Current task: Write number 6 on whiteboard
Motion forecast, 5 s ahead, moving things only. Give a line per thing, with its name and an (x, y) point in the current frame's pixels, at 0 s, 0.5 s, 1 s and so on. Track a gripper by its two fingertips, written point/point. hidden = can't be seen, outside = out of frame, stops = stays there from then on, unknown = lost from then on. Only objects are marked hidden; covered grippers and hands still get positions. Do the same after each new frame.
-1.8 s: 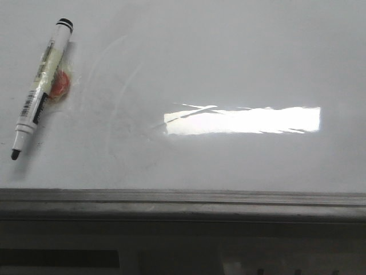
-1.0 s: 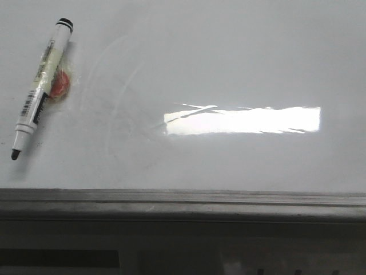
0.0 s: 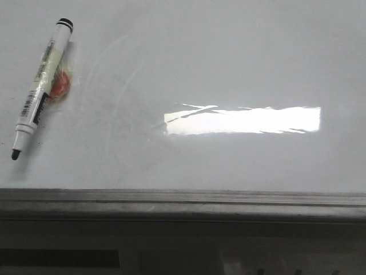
white marker with red magnet: (43, 86) (43, 86) (43, 86) (43, 86) (43, 86) (43, 86) (49, 86) (54, 76) (50, 25) (87, 38) (141, 77)
left gripper: outside outside outside outside outside outside outside (63, 91)/(47, 84) (65, 38)/(46, 28) (95, 62)/(78, 41) (137, 115)/(123, 81)

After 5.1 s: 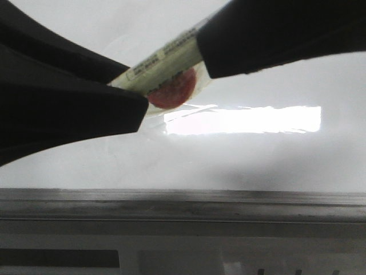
white marker with red magnet: (145, 77) (146, 95) (159, 89) (166, 23) (184, 0) (187, 67) (169, 66) (150, 66) (132, 65) (95, 66) (58, 68)
left gripper: (142, 115)/(128, 81) (145, 131)/(132, 97) (150, 134)/(136, 95) outside outside outside outside outside (123, 113)/(106, 79) (93, 105)/(75, 85) (63, 96)/(43, 92)
right gripper: (204, 57)/(223, 50) (176, 70)/(196, 67) (173, 64)/(192, 63) (170, 3)/(192, 7) outside (190, 42)/(210, 49) (173, 39)/(195, 45) (155, 36)/(181, 42) (138, 33)/(166, 39) (161, 26)/(183, 25) (184, 18)/(200, 11)

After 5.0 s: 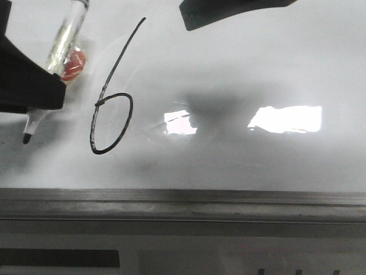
white marker with red magnet: (58, 68) (51, 81) (45, 83) (40, 81) stops
left gripper: (63, 96)/(43, 92) (59, 105)/(38, 106) (57, 101)/(32, 109) (57, 93)/(26, 109) outside outside outside outside outside outside outside

